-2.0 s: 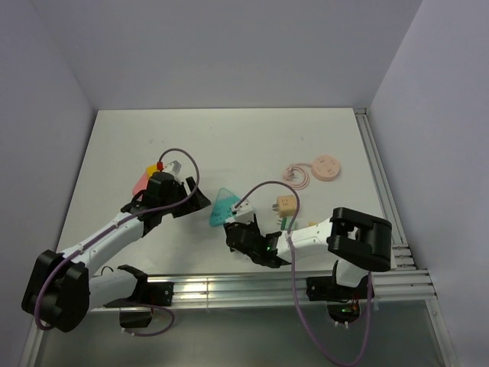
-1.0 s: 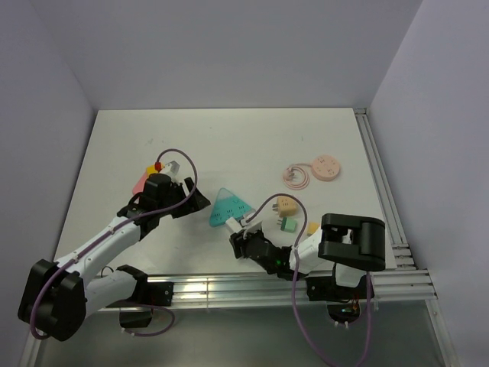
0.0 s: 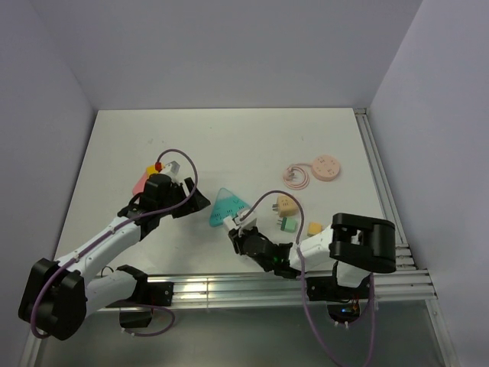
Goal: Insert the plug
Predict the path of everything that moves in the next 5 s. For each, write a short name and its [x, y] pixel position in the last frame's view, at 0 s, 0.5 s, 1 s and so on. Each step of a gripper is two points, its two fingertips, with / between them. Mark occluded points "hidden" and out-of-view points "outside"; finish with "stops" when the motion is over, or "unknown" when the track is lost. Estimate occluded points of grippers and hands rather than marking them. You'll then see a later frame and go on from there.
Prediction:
white plug: [230, 223] hidden hidden hidden hidden [249, 211] stops
robot's left gripper: [193, 207]/[209, 202] [195, 203]/[210, 198] [196, 188]/[211, 182] [197, 182]/[212, 175] [204, 184]/[217, 177] [211, 192]/[225, 186] [216, 190]/[228, 185] [218, 188]/[229, 183] [222, 192]/[231, 189] stops
robot's right gripper: [229, 233]/[236, 228] [230, 227]/[239, 222] [240, 205]/[249, 202] [242, 203]/[252, 200] [245, 206]/[254, 203] [244, 215]/[253, 211] stops

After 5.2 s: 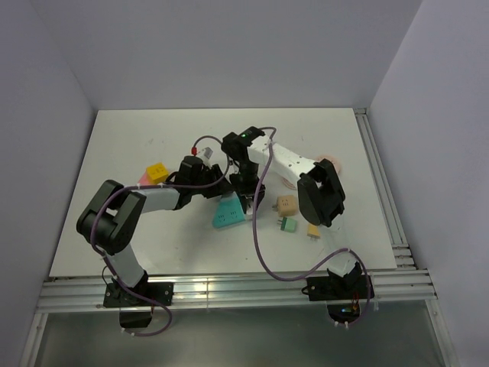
teal triangular power strip: [231, 211] [233, 211] [233, 212] [234, 212] [235, 211] [236, 211] [237, 212] [234, 213] [228, 213] [222, 212] [220, 211]
white plug: [250, 211] [251, 212] [252, 212] [252, 211] [252, 210] [253, 211] [254, 211] [251, 213] [245, 212] [240, 211] [236, 208]
robot's left gripper: [227, 191]/[235, 189] [229, 193]/[237, 190] [230, 193]/[237, 190] [232, 191]/[239, 189] [233, 192]/[241, 190] [234, 192]/[242, 191] [234, 192]/[242, 190] [232, 193]/[239, 191] [227, 192]/[234, 190] [219, 192]/[226, 189] [211, 188]/[216, 186]
robot's right gripper: [245, 212]/[254, 210] [246, 216]/[255, 213] [246, 217]/[255, 214] [248, 214]/[257, 212] [249, 215]/[258, 213] [250, 217]/[259, 215] [250, 215]/[259, 213] [237, 201]/[259, 196] [243, 204]/[265, 199] [250, 213]/[270, 209] [241, 217]/[254, 216]

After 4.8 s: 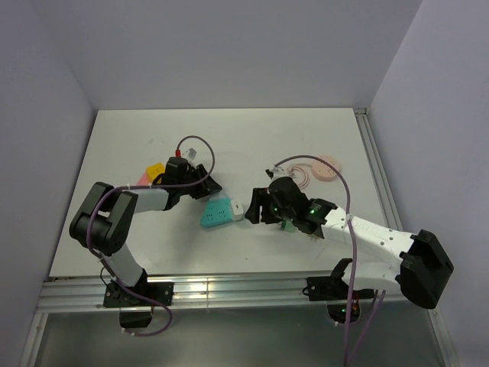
tan cube adapter: hidden hidden hidden [286, 206] [285, 206] [285, 206] [281, 205] [277, 204] [276, 202] stops
robot's left gripper: [214, 190]/[221, 187] [201, 187]/[206, 184] [189, 184]/[203, 176] [183, 182]/[200, 172] [182, 188]/[198, 178] stops
robot's right gripper: [245, 215]/[260, 214] [242, 211]/[255, 211] [262, 193]/[277, 195] [287, 190]/[309, 200] [286, 190]/[308, 197] [277, 203]/[296, 205] [274, 199]/[290, 200] [269, 199]/[285, 200] [265, 198]/[288, 200] [275, 215]/[295, 218] [258, 229]/[278, 230]

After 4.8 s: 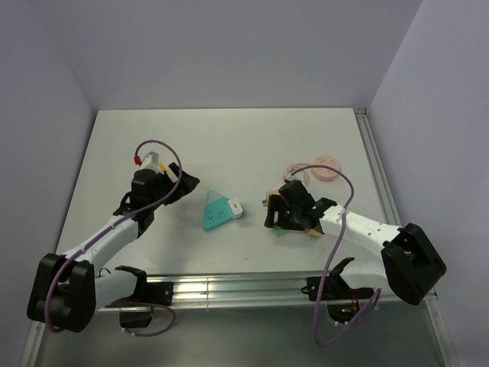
green plug: [281, 229] [278, 229] hidden hidden hidden hidden [270, 225] [270, 225] [269, 225] hidden hidden
robot's right gripper: [265, 224]/[285, 226] [260, 229]/[280, 231] [256, 229]/[275, 230] [255, 225]/[274, 225] [259, 228]/[275, 227] [255, 231]/[272, 230] [255, 232]/[272, 233] [259, 230]/[277, 232] [258, 228]/[274, 229] [260, 229]/[271, 229] [247, 232]/[259, 229]

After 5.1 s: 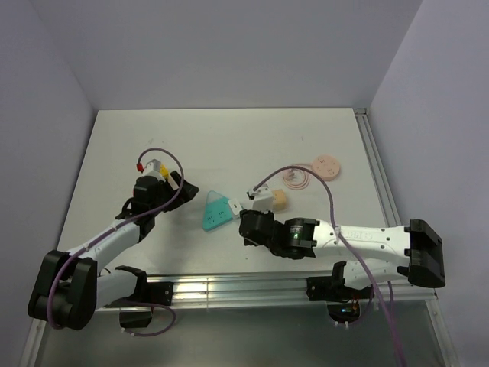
teal triangular power strip: [220, 212] [220, 212] [220, 212] [220, 212] [220, 212] [220, 212] [220, 212] [222, 211] [224, 211] [227, 209] [232, 208]
white plug: [235, 208] hidden hidden [235, 209] [235, 209] [235, 209] [236, 210] [238, 211] [240, 211] [243, 211] [247, 210]
pink triangular power strip: hidden hidden hidden [153, 187] [153, 187] [153, 187] hidden [151, 186] [147, 187] [144, 188] [143, 189]
robot's left gripper: [180, 197]/[197, 188] [181, 194]/[198, 184] [187, 185]/[202, 174] [198, 187]/[210, 175] [204, 187]/[214, 175] [211, 187]/[218, 176] [215, 191]/[219, 182] [217, 194]/[220, 186] [216, 196]/[218, 189] [216, 199]/[219, 192] [219, 201]/[222, 194]
robot's right gripper: [243, 230]/[256, 226] [215, 229]/[227, 221] [208, 222]/[218, 216] [210, 222]/[221, 216] [210, 223]/[221, 217] [209, 221]/[220, 216] [209, 222]/[220, 217] [210, 219]/[222, 214] [211, 217]/[222, 214] [214, 216]/[225, 213] [217, 213]/[229, 211]

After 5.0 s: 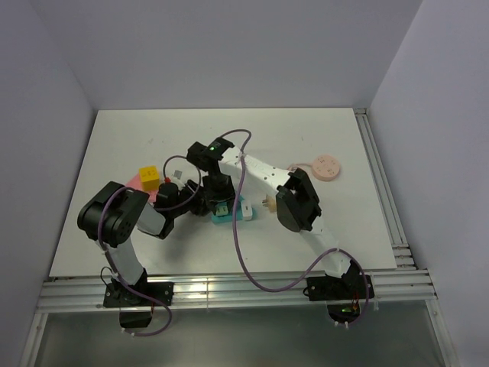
teal triangular power strip: [231, 208] [238, 206] [242, 204] [243, 204] [244, 203] [245, 203] [249, 199] [251, 194] stops
white plug: [247, 210] [252, 209] [254, 207] [255, 207] [255, 207] [257, 207] [260, 203] [263, 198] stops
green plug: [222, 208] [227, 205] [230, 203] [230, 202] [231, 201] [232, 200] [236, 196] [239, 192] stops
tan cube adapter: [274, 202] [274, 201] [275, 200] [275, 200] [275, 200] [276, 200] [280, 199] [283, 197] stops
robot's left gripper: [219, 201]/[222, 194] [220, 204]/[223, 197] [221, 205]/[223, 199] [221, 207]/[223, 201] [220, 205]/[222, 199] [217, 210]/[219, 204] [215, 205]/[218, 199] [204, 199]/[210, 192] [202, 194]/[212, 187] [219, 187]/[237, 182] [249, 185]/[269, 184]
robot's right gripper: [217, 213]/[228, 211] [222, 209]/[234, 208] [224, 206]/[236, 206] [225, 205]/[237, 205] [226, 204]/[238, 205] [226, 204]/[238, 206] [231, 197]/[243, 199] [224, 184]/[249, 189] [236, 181]/[261, 185] [257, 178]/[283, 182] [294, 168]/[317, 178]

